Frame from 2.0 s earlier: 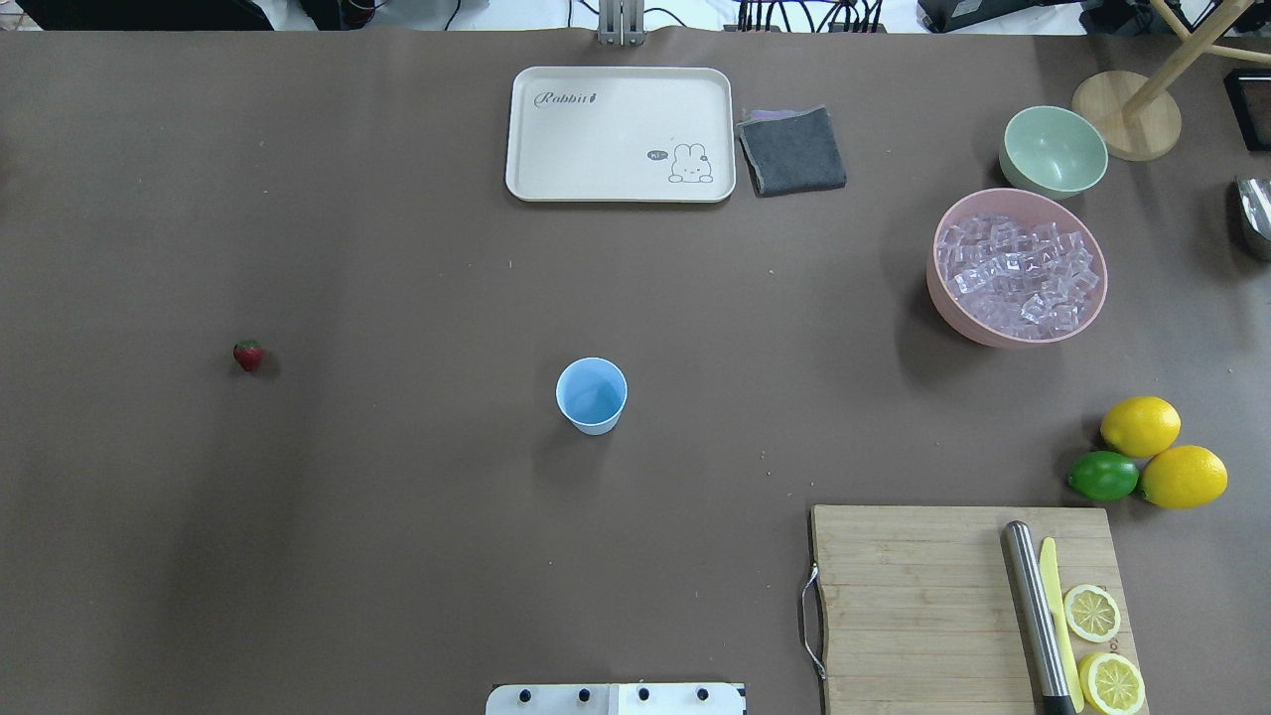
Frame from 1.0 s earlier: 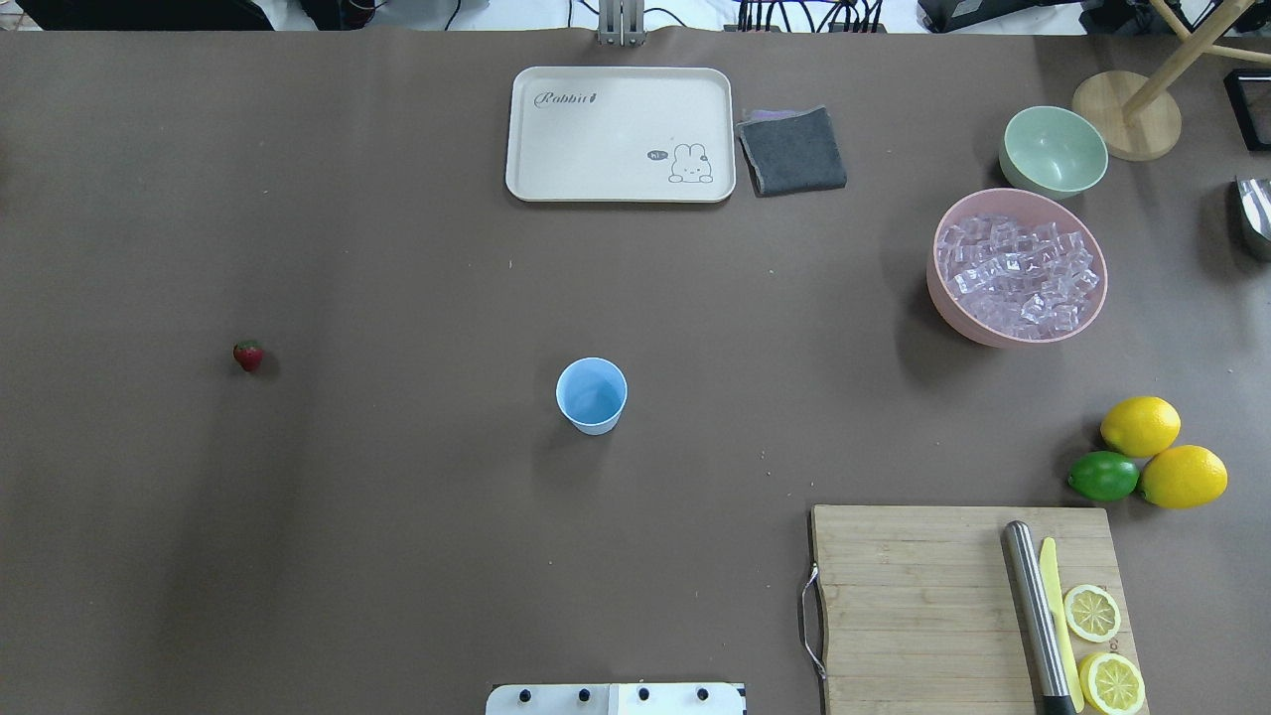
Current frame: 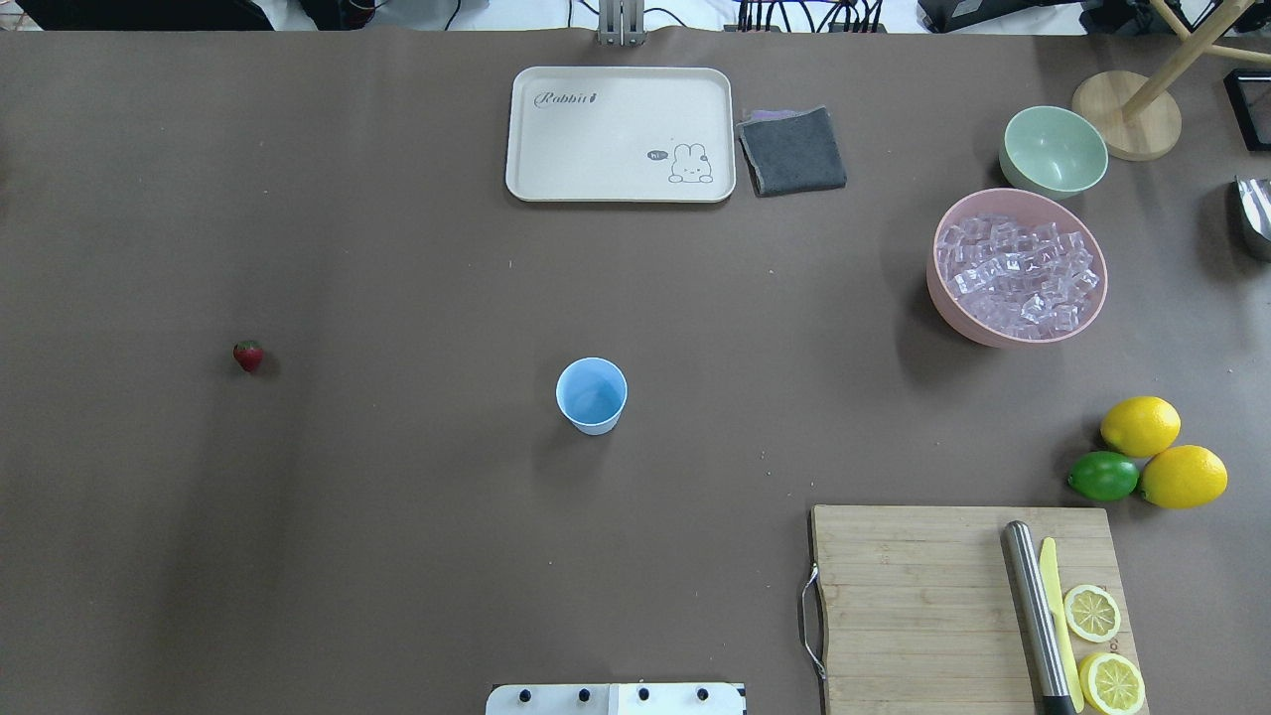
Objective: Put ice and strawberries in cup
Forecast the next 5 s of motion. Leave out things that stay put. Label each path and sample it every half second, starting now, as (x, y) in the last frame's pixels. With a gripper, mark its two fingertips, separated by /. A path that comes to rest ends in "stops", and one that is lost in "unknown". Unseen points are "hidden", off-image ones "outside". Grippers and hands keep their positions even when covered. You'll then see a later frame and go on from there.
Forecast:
robot's right gripper: outside outside outside outside outside outside (1254, 194)/outside (1094, 192)/(1165, 182) (998, 224)/(1061, 218) (987, 228)/(1043, 234) (994, 245)/(1048, 258)

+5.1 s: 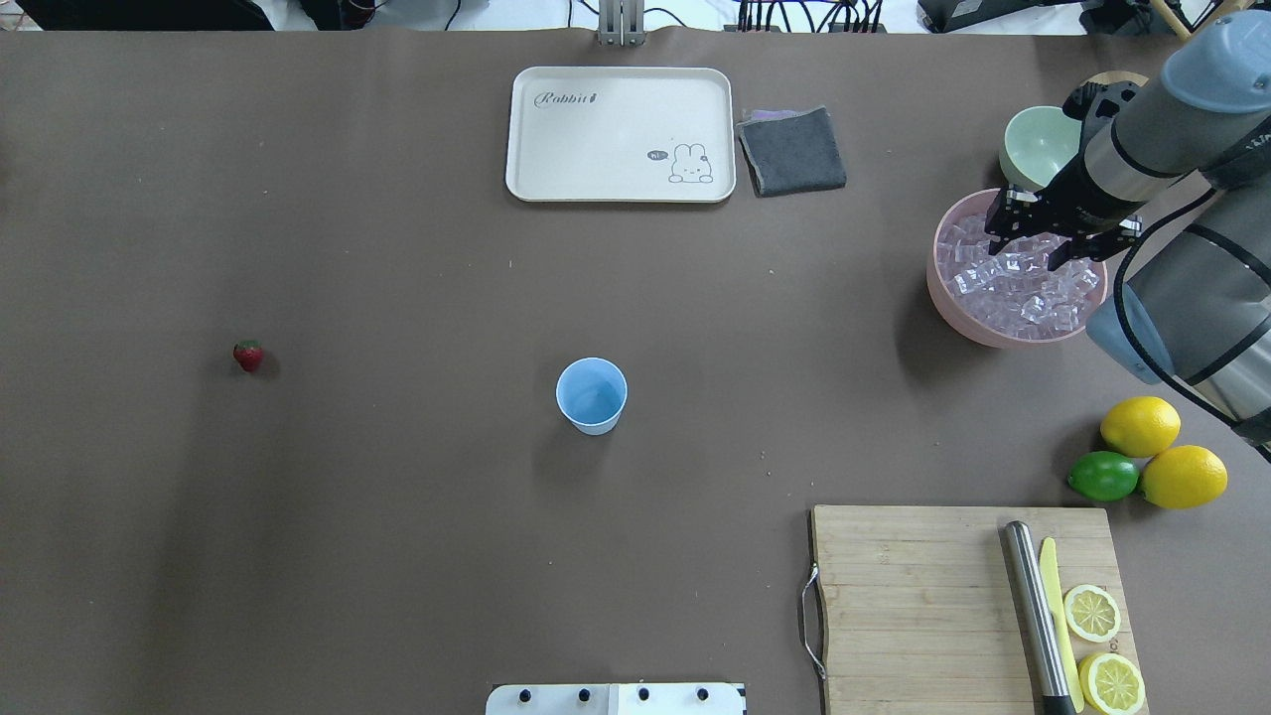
clear ice cube: (993, 284) (993, 284) (993, 284) (993, 284) (993, 284) (992, 273) (968, 247) (825, 273) (648, 358) (595, 402) (591, 403)
robot's right gripper: (991, 248)/(1045, 263) (971, 268)/(1021, 282) (969, 272)/(1017, 285) (969, 274)/(1015, 286) (973, 279)/(1015, 290) (978, 272)/(996, 277) (972, 237)/(991, 242) (796, 251)/(815, 255) (627, 363)/(648, 366) (577, 412)/(598, 415) (571, 398)/(591, 401)

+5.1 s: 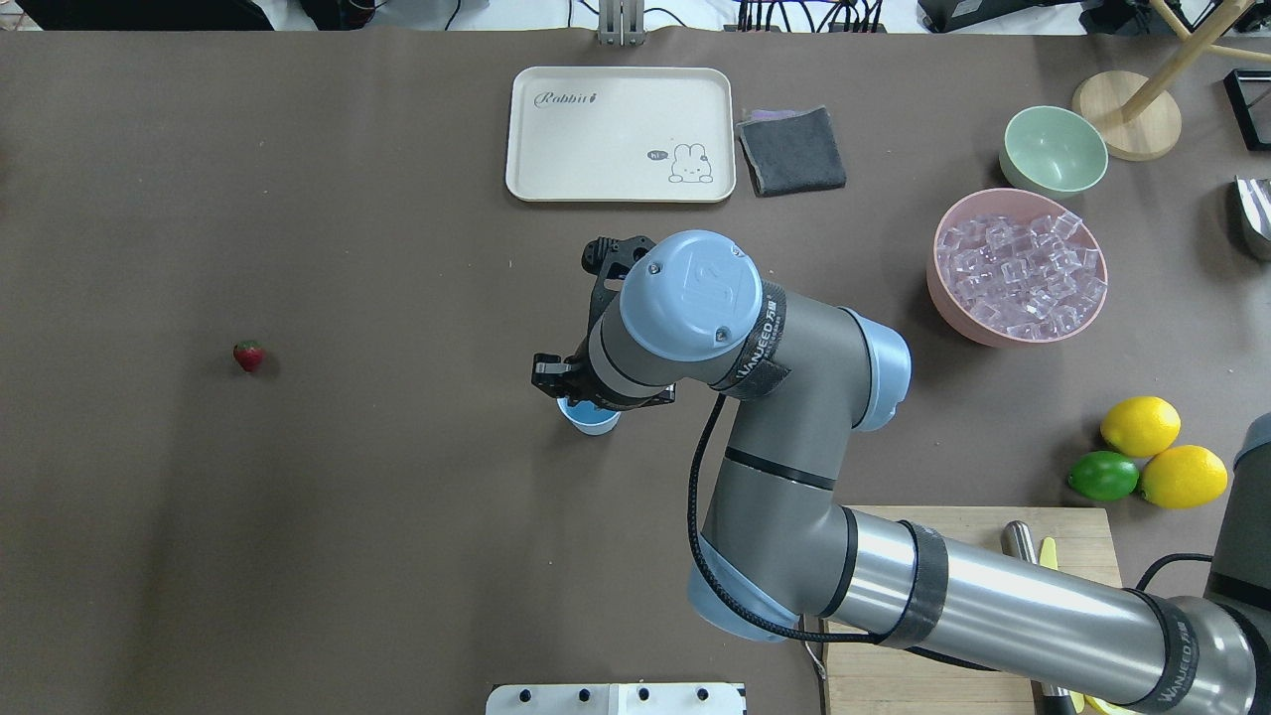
robot's right gripper: (573, 396)/(594, 399) (559, 389)/(627, 400) (590, 328)/(676, 346) (742, 253)/(826, 258) (858, 235)/(938, 227) (923, 227)/(1002, 211) (982, 220)/(1061, 200) (1015, 216)/(1082, 190) (1025, 232)/(1078, 207) (1037, 244)/(1102, 212) (1029, 248)/(1097, 214)

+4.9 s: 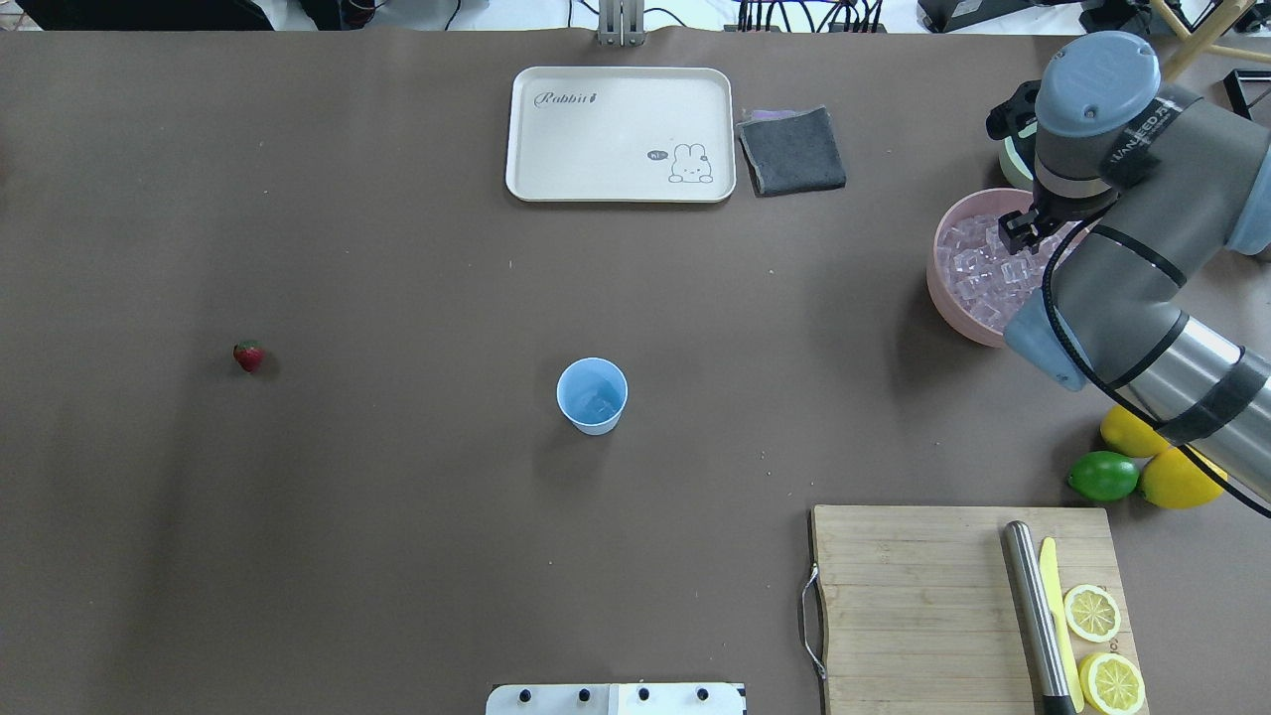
robot's right gripper: (1031, 246)/(1099, 213) (1016, 266)/(1082, 233) (1023, 272)/(1084, 241) (1028, 271)/(1082, 243) (1040, 265)/(1080, 244) (1051, 263)/(1093, 243) (1038, 278)/(1078, 256) (1036, 281)/(1078, 259) (1033, 269)/(1086, 239) (1029, 265)/(1083, 236) (1038, 271)/(1092, 242)

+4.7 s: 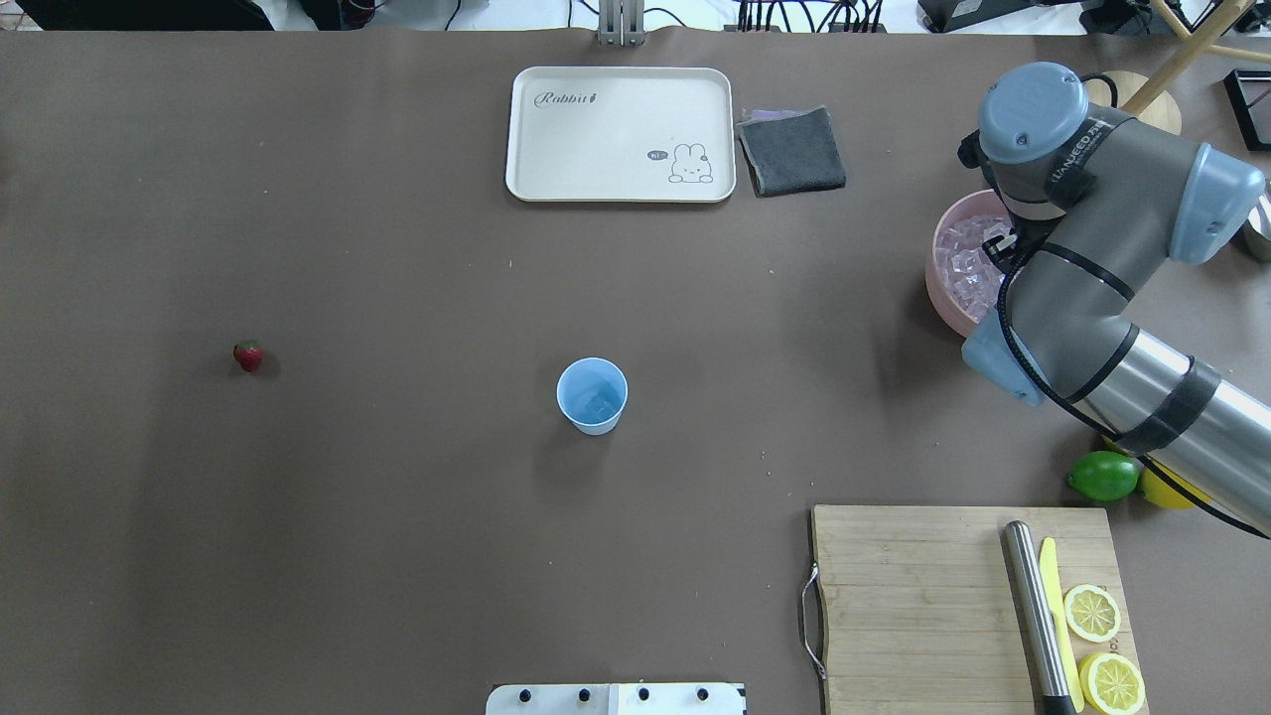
clear ice cube: hidden hidden hidden hidden hidden hidden hidden (804, 306) (643, 378) (604, 406) (589, 396)
robot's right gripper: (1032, 266)/(1086, 237) (1038, 273)/(1091, 244) (1039, 275)/(1085, 250) (1041, 278)/(1087, 252) (1055, 270)/(1075, 259) (1060, 249)/(1080, 239) (997, 244)/(1019, 234) (768, 297)/(790, 295) (625, 384)/(648, 385) (593, 398)/(614, 399) (575, 385)/(596, 386)

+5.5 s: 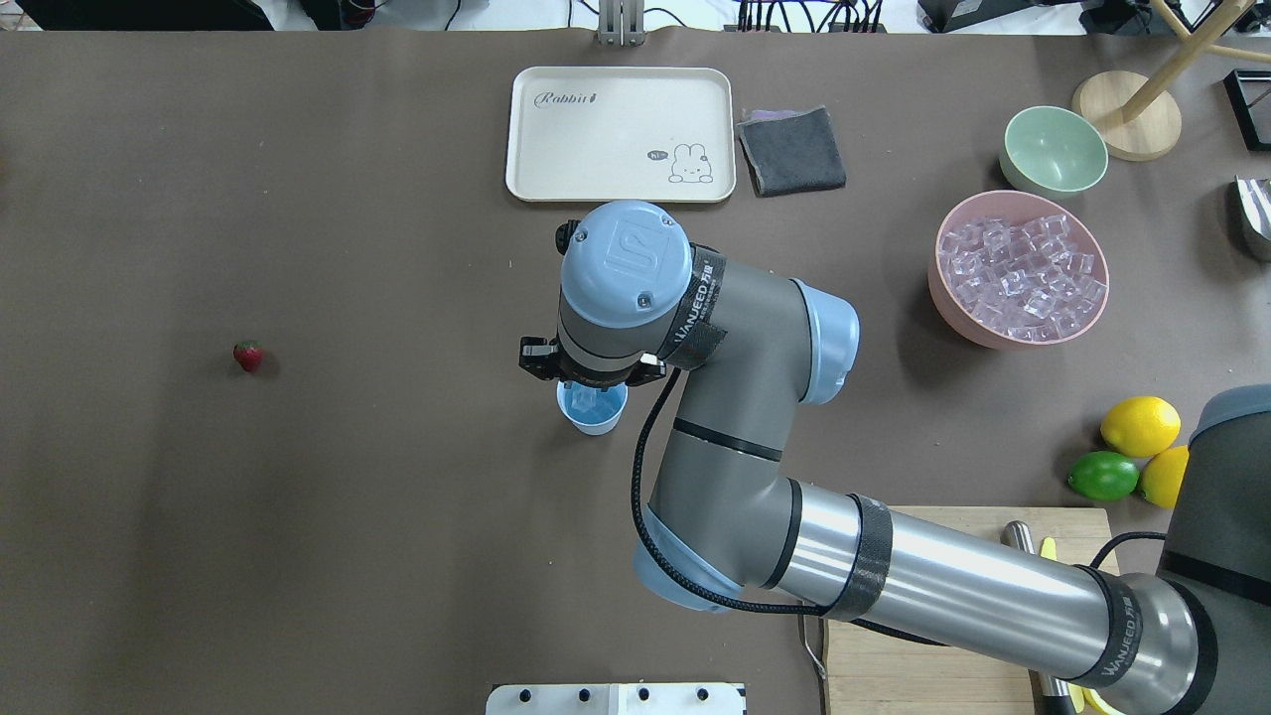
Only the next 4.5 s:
robot's right gripper: (562, 372)/(610, 375) (588, 314)/(672, 323) (773, 229)/(856, 222) (912, 200)/(989, 167) (988, 192)/(1063, 150) (1015, 226)/(1086, 191) (1019, 243)/(1070, 220) (1027, 266)/(1080, 242) (1032, 266)/(1064, 251) (1048, 245)/(1067, 236)

